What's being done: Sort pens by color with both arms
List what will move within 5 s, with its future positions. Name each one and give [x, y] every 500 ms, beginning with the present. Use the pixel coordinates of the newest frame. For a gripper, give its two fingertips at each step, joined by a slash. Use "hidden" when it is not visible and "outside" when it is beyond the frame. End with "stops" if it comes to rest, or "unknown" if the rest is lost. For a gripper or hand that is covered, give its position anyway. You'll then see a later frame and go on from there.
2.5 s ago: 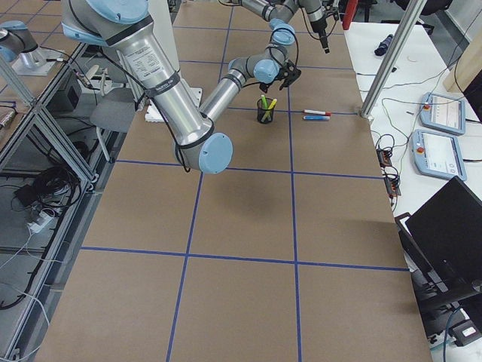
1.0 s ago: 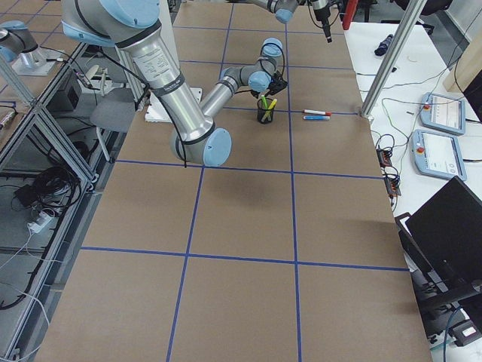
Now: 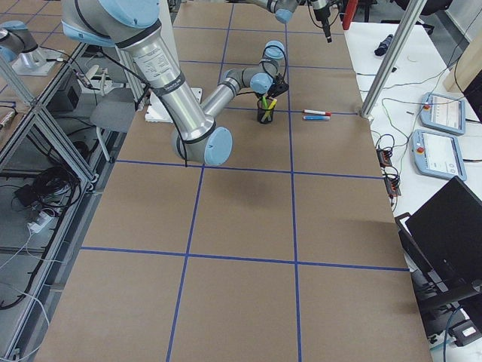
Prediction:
green highlighter pen: [266, 106] [266, 106] [266, 106] [267, 106] [270, 93] [273, 79] [283, 77] [295, 75] [308, 73] [314, 78] [316, 88]
robot's right gripper: [268, 94]/[260, 98] [269, 94]/[261, 99] [267, 95]/[263, 98] [267, 93]/[264, 94] [268, 82]/[265, 83] [269, 66]/[266, 67] [280, 62]/[277, 63] [289, 57]/[286, 59] [302, 59]/[300, 63] [306, 77]/[306, 80] [308, 92]/[308, 94]

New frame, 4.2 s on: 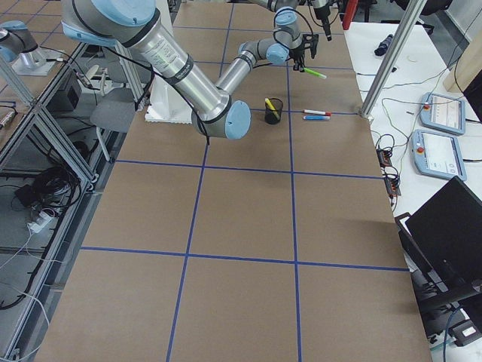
green highlighter pen: [313, 72] [315, 83] [317, 93] [318, 101] [318, 103] [318, 105] hidden hidden hidden hidden hidden
robot's left gripper: [327, 32]/[329, 40] [326, 32]/[328, 40] [326, 33]/[327, 41] [325, 33]/[327, 41] [325, 34]/[327, 42] [325, 34]/[327, 42] [327, 34]/[329, 42] [318, 42]/[321, 48] [295, 56]/[297, 63] [283, 80]/[282, 92] [278, 91]/[275, 103]
robot's right gripper: [303, 67]/[302, 70] [308, 85]/[308, 88] [307, 96]/[307, 98] [308, 99]/[308, 101] [309, 98]/[310, 100] [310, 94]/[312, 100] [318, 78]/[320, 91] [333, 81]/[337, 93] [346, 107]/[353, 122] [346, 128]/[353, 146] [343, 132]/[349, 150]

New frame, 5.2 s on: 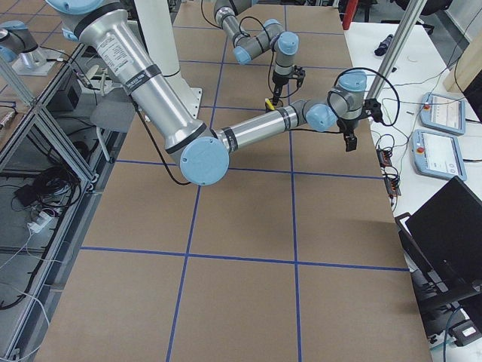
yellow highlighter pen: [273, 109] [273, 109] [273, 109] [273, 109] [273, 109] [275, 108] [276, 107] [275, 103] [273, 100] [273, 92] [276, 84]
robot's left gripper: [277, 92]/[274, 104] [276, 94]/[273, 105] [271, 94]/[268, 104] [270, 95]/[267, 103] [269, 96]/[267, 102] [269, 97]/[268, 102] [268, 98]/[268, 100] [267, 96]/[267, 98] [265, 89]/[265, 92] [267, 85]/[267, 87] [264, 75]/[264, 77]

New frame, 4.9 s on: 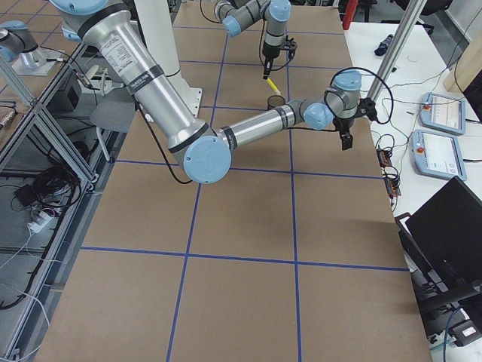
yellow highlighter pen: [273, 85] [291, 81] [310, 77] [318, 83] [323, 91] hidden hidden hidden hidden [319, 101] [319, 101]
robot's left gripper: [265, 76]/[265, 79] [273, 69]/[272, 71] [299, 71]/[299, 73] [316, 80]/[316, 82] [313, 89]/[314, 91] [313, 91]/[314, 93] [313, 84]/[315, 94] [321, 54]/[322, 65] [323, 17]/[325, 27] [319, 11]/[321, 20] [308, 7]/[310, 15]
robot's right gripper: [338, 131]/[344, 148] [338, 130]/[344, 148] [339, 130]/[345, 148] [339, 131]/[346, 148] [340, 131]/[346, 148] [340, 131]/[346, 148] [340, 133]/[346, 150] [340, 148]/[344, 166] [348, 164]/[354, 183] [352, 173]/[360, 191] [347, 181]/[355, 202]

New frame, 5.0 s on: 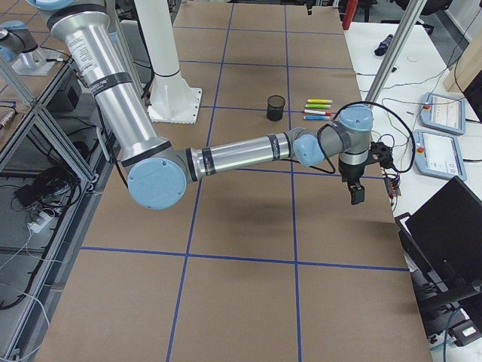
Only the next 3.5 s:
robot's left gripper: [307, 7]/[309, 14] outside/[293, 4] outside outside stops
robot's right gripper: [345, 182]/[354, 203] [326, 202]/[334, 225] [304, 215]/[305, 242] [290, 226]/[288, 253] [287, 230]/[284, 257] [281, 228]/[277, 255] stops

